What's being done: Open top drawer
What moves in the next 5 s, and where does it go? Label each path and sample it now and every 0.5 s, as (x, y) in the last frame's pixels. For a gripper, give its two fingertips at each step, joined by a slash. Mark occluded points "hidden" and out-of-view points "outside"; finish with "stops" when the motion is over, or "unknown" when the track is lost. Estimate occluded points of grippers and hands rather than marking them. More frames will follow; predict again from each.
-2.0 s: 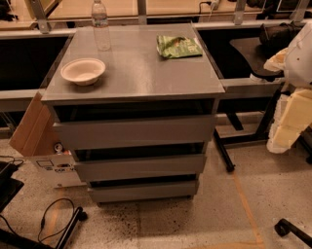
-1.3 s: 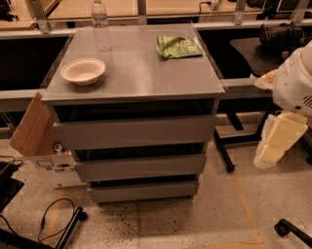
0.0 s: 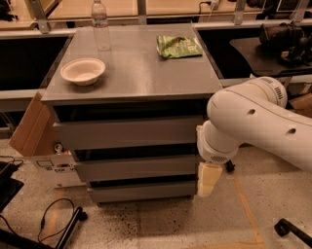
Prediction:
gray wooden drawer: (136, 124) (136, 124) (136, 124) (136, 124) (136, 124) (136, 124) (136, 124) (136, 124) (136, 131) (136, 137) (136, 134)
robot gripper: (203, 194)/(199, 129) (201, 192)/(198, 128) (200, 182)/(197, 125) (200, 176)/(196, 123) (196, 173)/(193, 121) (189, 164)/(187, 117) (187, 159)/(186, 114) (186, 150)/(186, 115) (192, 147)/(192, 128) (199, 146)/(197, 137) (197, 139)/(196, 135)

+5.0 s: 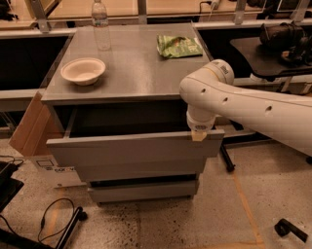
robot gripper: (197, 139)/(196, 135) (197, 139)/(196, 135) (198, 150)/(196, 125) (198, 161)/(196, 119) (198, 165)/(196, 130) (198, 169)/(196, 141) (197, 171)/(195, 151) (196, 169)/(194, 154) (192, 162)/(191, 156) (187, 169)/(186, 147) (187, 178)/(186, 136)

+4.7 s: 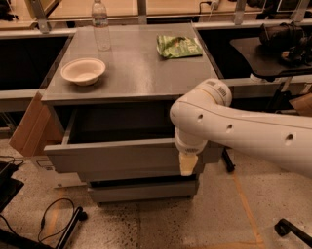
gray wooden drawer: (136, 137) (136, 136) (136, 136) (136, 137) (136, 138) (136, 150) (136, 160) stops
robot gripper: (186, 173)/(185, 142) (188, 180)/(187, 133) (189, 179)/(187, 133) (189, 176)/(188, 137) (189, 172)/(188, 141) (193, 170)/(192, 158) (197, 181)/(195, 152) (196, 194)/(192, 137) (194, 177)/(192, 144) (191, 161)/(191, 155) (187, 163)/(186, 159)

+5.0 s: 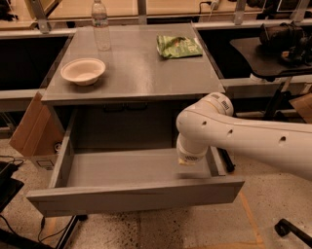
gray wooden drawer: (136, 160) (136, 160) (136, 163) (136, 165) (136, 165) (136, 169) (136, 173) stops
robot gripper: (187, 163)/(186, 159) (181, 174)/(181, 169) (180, 181)/(180, 171) (180, 185)/(181, 170) (180, 187)/(181, 169) (179, 198)/(181, 160) (178, 207)/(181, 153) (185, 194)/(187, 154) (205, 159)/(204, 152) (242, 132)/(241, 126) (253, 120)/(252, 114)

